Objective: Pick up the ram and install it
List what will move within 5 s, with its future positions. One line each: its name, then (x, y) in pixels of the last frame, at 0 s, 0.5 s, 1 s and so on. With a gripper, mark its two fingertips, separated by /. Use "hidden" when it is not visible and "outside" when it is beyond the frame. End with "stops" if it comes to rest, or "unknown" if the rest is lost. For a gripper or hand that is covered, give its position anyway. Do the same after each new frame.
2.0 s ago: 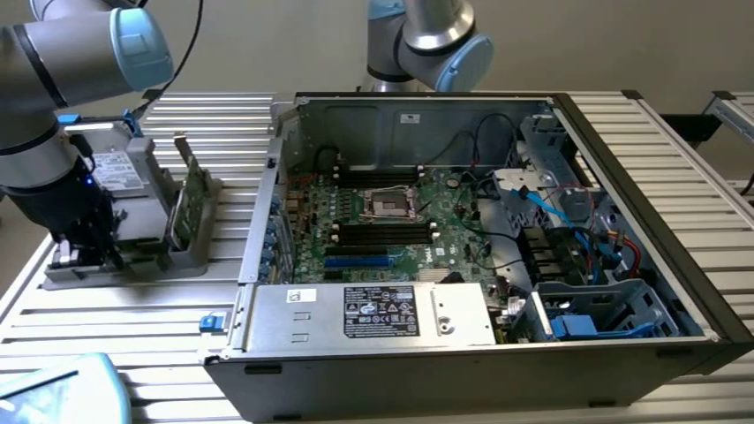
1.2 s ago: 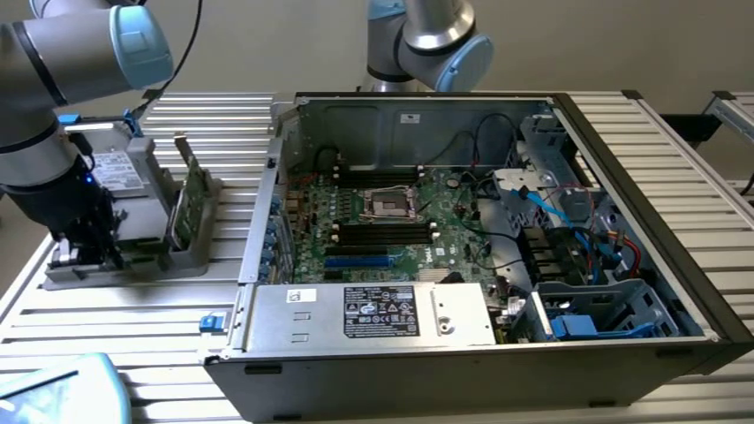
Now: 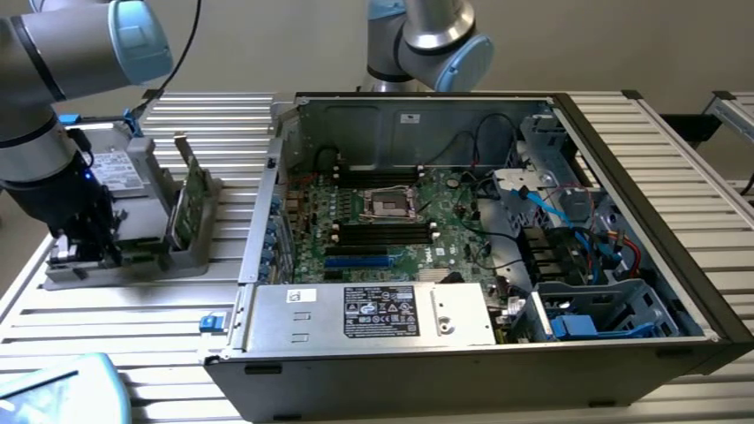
green RAM stick: (102, 260) (100, 257) (97, 253) (91, 248) (86, 241) (78, 230) (80, 224) (85, 218) (91, 212) (94, 202) (101, 192)
gripper: (112, 261)/(112, 264) (111, 259)/(110, 262) (109, 256)/(108, 259) (106, 252)/(105, 254) (98, 241)/(97, 244) (92, 231)/(91, 234) (92, 223)/(91, 225) (100, 221)/(99, 223) (105, 214)/(104, 217) (107, 202)/(106, 205) (115, 193)/(114, 195)

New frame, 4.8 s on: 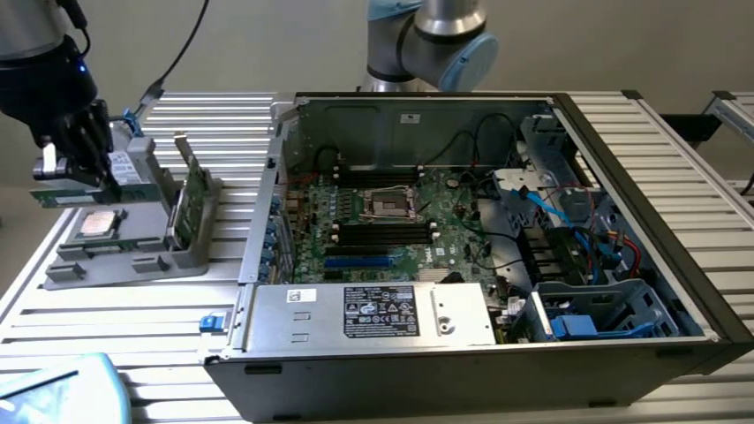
green RAM stick: (97, 196) (106, 187) (118, 181) (130, 177) (148, 172) (167, 168) (185, 163) (204, 159) (220, 156) (236, 154) (253, 151)
gripper: (111, 196)/(110, 199) (121, 188)/(120, 191) (133, 182)/(132, 185) (145, 177)/(144, 180) (162, 172)/(162, 175) (181, 168)/(180, 170) (199, 163)/(199, 166) (219, 158)/(219, 161) (240, 155)/(240, 158) (260, 153)/(260, 156) (275, 151)/(275, 154)

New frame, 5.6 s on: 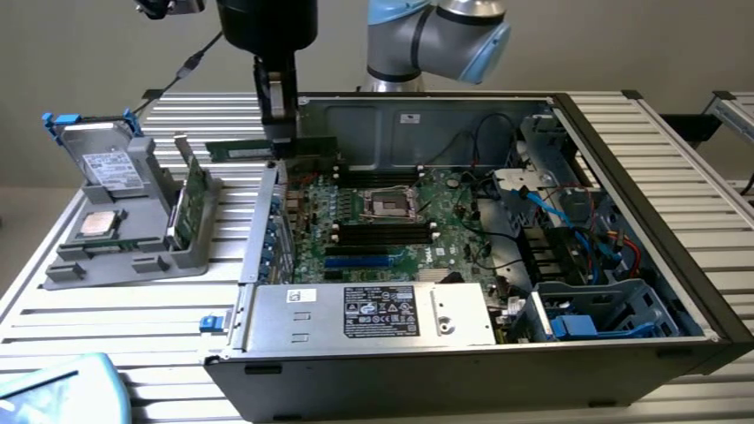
green RAM stick: (272, 148) (280, 148) (287, 147) (300, 147) (312, 147) (324, 147) (335, 148) (345, 148) (352, 152) (362, 157) (375, 163)
gripper: (286, 149)/(287, 151) (294, 147)/(294, 149) (301, 146)/(301, 149) (308, 146)/(308, 149) (321, 146)/(321, 149) (335, 146)/(335, 148) (347, 146)/(348, 148) (356, 147)/(357, 149) (364, 151)/(364, 154) (372, 157)/(373, 159) (387, 162)/(387, 164)

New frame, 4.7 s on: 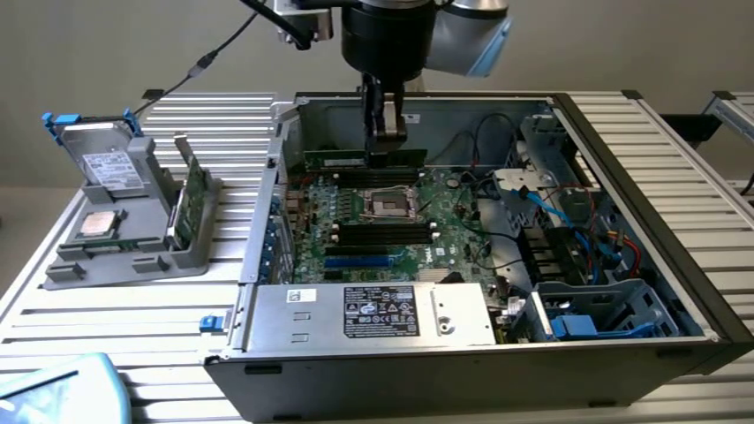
green RAM stick: (365, 159) (382, 165) (394, 170) (397, 173) (401, 177) (399, 177) (397, 177) stops
gripper: (378, 159)/(378, 161) (393, 164)/(393, 166) (405, 168)/(405, 170) (409, 172)/(410, 175) (408, 175)/(409, 178) (405, 174)/(405, 177) stops

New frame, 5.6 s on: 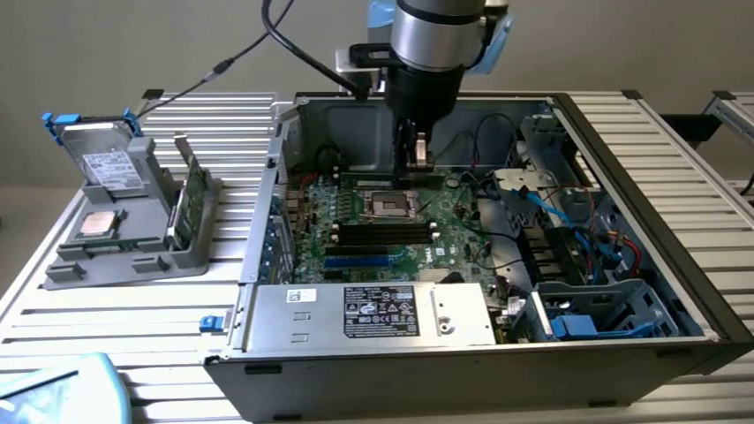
green RAM stick: (392, 183) (391, 187) (390, 192) (389, 197) (387, 200) (386, 203) (386, 207) (385, 210) (385, 215) (385, 218) (385, 221)
gripper: (400, 180)/(401, 183) (399, 185)/(399, 187) (398, 190)/(398, 192) (396, 195)/(397, 197) (393, 198)/(394, 200) (393, 202)/(394, 204) (393, 206)/(393, 208) (392, 209)/(393, 211) (393, 213)/(394, 215) stops

